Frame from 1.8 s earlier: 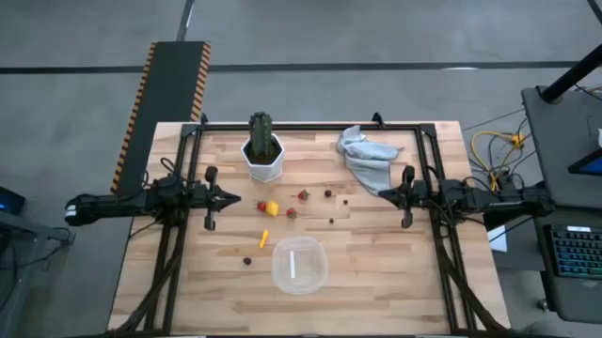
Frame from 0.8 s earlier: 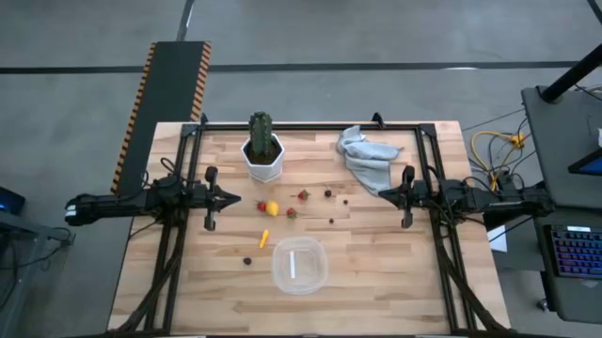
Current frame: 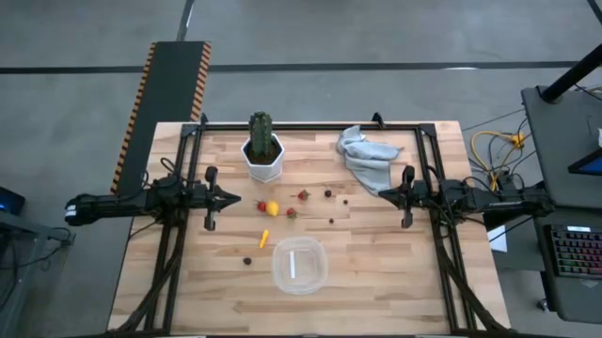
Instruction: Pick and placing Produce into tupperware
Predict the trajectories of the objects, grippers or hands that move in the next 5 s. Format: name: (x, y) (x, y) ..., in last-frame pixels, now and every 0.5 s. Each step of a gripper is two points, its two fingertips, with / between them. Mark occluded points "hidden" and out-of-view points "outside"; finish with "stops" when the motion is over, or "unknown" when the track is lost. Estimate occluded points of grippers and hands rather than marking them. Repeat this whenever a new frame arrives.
robot's right gripper: (378, 193)/(378, 193) (378, 193)/(378, 193) (378, 193)/(378, 193) (378, 193)/(378, 193) (378, 193)/(378, 193) (378, 193)/(378, 193) (375, 195)/(375, 191) (367, 198)/(370, 187) (358, 206)/(360, 194) (344, 208)/(347, 196) (342, 207)/(346, 195)

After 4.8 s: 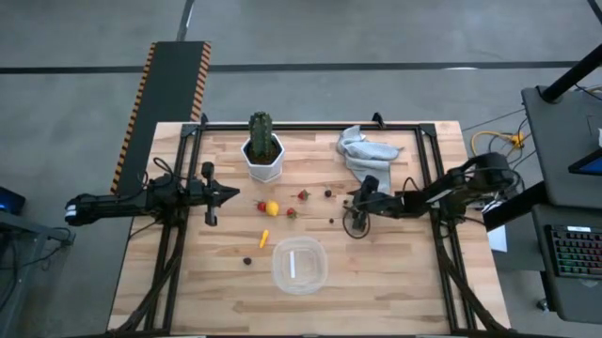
small dark blueberry: (345, 202) (345, 202) (345, 202) (345, 202) (345, 203) (345, 203) (342, 198) (333, 209) (316, 238) (311, 250) (312, 252)
robot's right gripper: (343, 206)/(346, 194) (343, 207)/(346, 195) (342, 209)/(345, 197) (343, 208)/(346, 199) (344, 206)/(346, 202) (345, 204)/(346, 202) (341, 199)/(342, 197) (333, 210)/(333, 208) (317, 240)/(316, 238) (312, 251)/(311, 249) (312, 253)/(312, 250)

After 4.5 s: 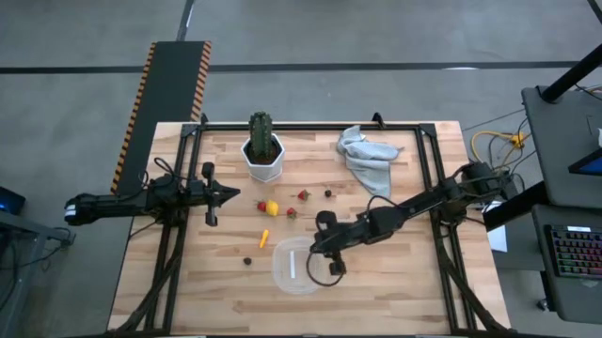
robot's right gripper: (312, 251)/(311, 249) (312, 253)/(312, 250) (313, 255)/(312, 251) (313, 255)/(312, 249) (317, 234)/(317, 230) (330, 218)/(331, 213) (334, 216)/(336, 206) (336, 223)/(337, 213) (334, 226)/(335, 216) stops

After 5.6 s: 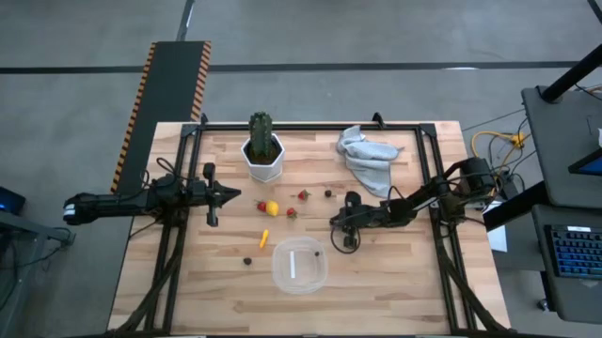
small dark blueberry: (331, 221) (328, 223) (319, 228) (289, 268) (284, 284) stops
robot's right gripper: (330, 222)/(331, 220) (328, 220)/(328, 219) (319, 228)/(319, 227) (317, 240)/(317, 240) (317, 233)/(317, 233) (319, 216)/(319, 213) (324, 201)/(327, 191) (325, 196)/(332, 184) (327, 198)/(334, 187) (323, 200)/(330, 189) (322, 198)/(329, 188)

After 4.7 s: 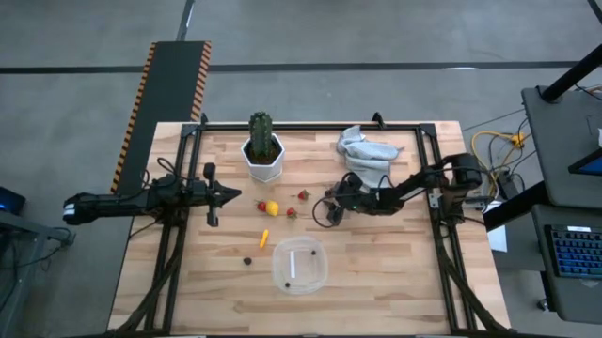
dark blackberry: (327, 193) (327, 193) (327, 193) (327, 193) (325, 193) (322, 205) (317, 226) (306, 245) (305, 254) stops
robot's right gripper: (323, 201)/(330, 191) (323, 197)/(329, 187) (323, 196)/(328, 189) (324, 195)/(327, 190) (324, 193)/(326, 189) (317, 206)/(318, 201) (315, 229)/(315, 223) (304, 247)/(303, 242) (302, 257)/(302, 251) stops

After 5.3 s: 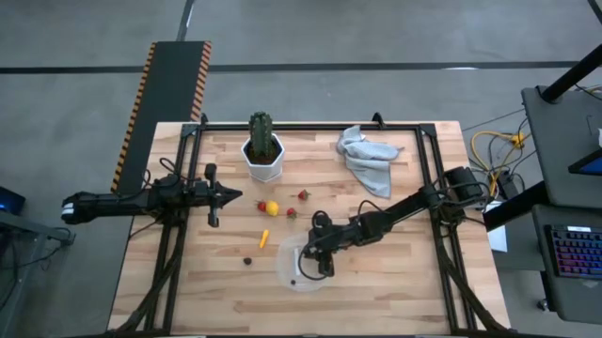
robot's right gripper: (305, 256)/(305, 249) (303, 257)/(303, 248) (300, 239)/(300, 230) (311, 192)/(313, 184) (310, 191)/(312, 181) (308, 198)/(310, 187) (308, 201)/(310, 191) (308, 199)/(310, 189) (309, 198)/(310, 191) stops

